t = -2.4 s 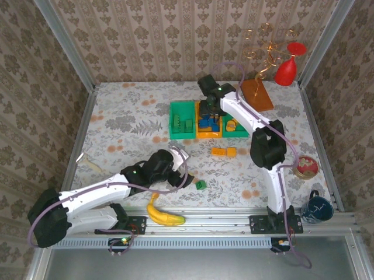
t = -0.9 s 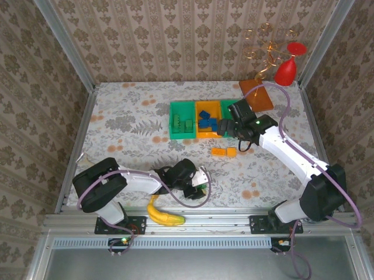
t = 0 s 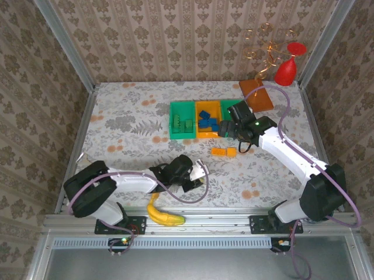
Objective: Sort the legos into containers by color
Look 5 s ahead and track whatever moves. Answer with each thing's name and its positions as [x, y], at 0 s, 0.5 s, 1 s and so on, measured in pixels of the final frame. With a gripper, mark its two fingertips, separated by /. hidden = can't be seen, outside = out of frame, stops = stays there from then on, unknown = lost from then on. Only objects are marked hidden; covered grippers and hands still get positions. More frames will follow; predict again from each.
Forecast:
robot's left gripper: [199, 174]/[202, 180] [186, 140]/[191, 144] [178, 119]/[184, 121] [181, 115]/[187, 117] [177, 113]/[189, 117] [165, 104]/[186, 108] [146, 118]/[169, 121] [135, 127]/[158, 127] [135, 129]/[158, 130] [135, 131]/[158, 131] [134, 132]/[157, 132]
robot's right gripper: [224, 130]/[246, 134] [227, 137]/[249, 141] [228, 140]/[249, 145] [228, 141]/[249, 146] [227, 144]/[248, 149] [227, 148]/[246, 152] [225, 148]/[244, 152] [225, 150]/[240, 152] [229, 152]/[238, 153] [230, 152]/[240, 153] [231, 148]/[239, 149]

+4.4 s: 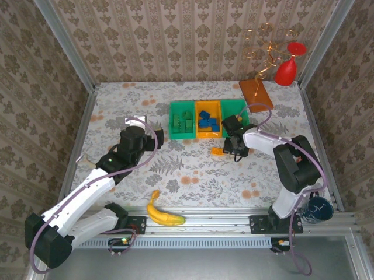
robot's left gripper: [135, 130]/[158, 130] [134, 131]/[157, 132] [131, 133]/[154, 132] [130, 135]/[153, 134] [129, 135]/[152, 134] [129, 136]/[152, 135] [129, 136]/[151, 135] [128, 136]/[151, 135] [127, 136]/[149, 134] [126, 139]/[148, 137] [127, 143]/[149, 140]
robot's right gripper: [229, 150]/[239, 152] [231, 151]/[239, 152] [234, 140]/[243, 141] [236, 118]/[244, 119] [232, 115]/[240, 116] [231, 116]/[239, 117] [229, 114]/[239, 115] [230, 111]/[243, 113] [227, 126]/[245, 129] [214, 148]/[236, 150] [209, 153]/[230, 154]

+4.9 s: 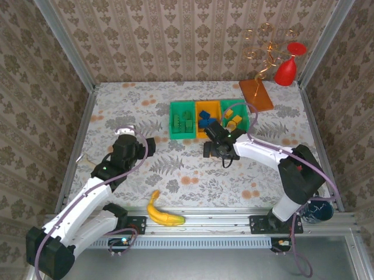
long yellow-orange lego brick: [215, 152] [215, 152] [215, 152] hidden hidden hidden hidden hidden [230, 117] stops
robot's left gripper: [127, 143]/[149, 140] [127, 142]/[149, 139] [128, 142]/[149, 138] [128, 142]/[149, 138] [127, 142]/[148, 138] [124, 142]/[146, 137] [123, 142]/[144, 137] [122, 144]/[144, 139] [122, 145]/[143, 141] [114, 143]/[136, 138] [103, 144]/[126, 140]
robot's right gripper: [210, 152]/[231, 154] [204, 152]/[224, 152] [208, 149]/[226, 149] [208, 152]/[223, 152] [210, 154]/[222, 154] [218, 146]/[231, 146] [236, 125]/[249, 127] [228, 112]/[240, 113] [228, 109]/[246, 111] [238, 113]/[260, 116] [251, 132]/[274, 137]

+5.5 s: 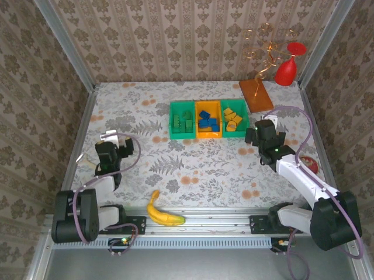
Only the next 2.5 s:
robot's left gripper: [105, 141]/[126, 138] [112, 134]/[132, 134] [109, 133]/[129, 133] [117, 130]/[136, 132] stops
robot's right gripper: [253, 131]/[276, 134] [250, 128]/[272, 129] [247, 126]/[268, 125] [247, 129]/[268, 128] stops

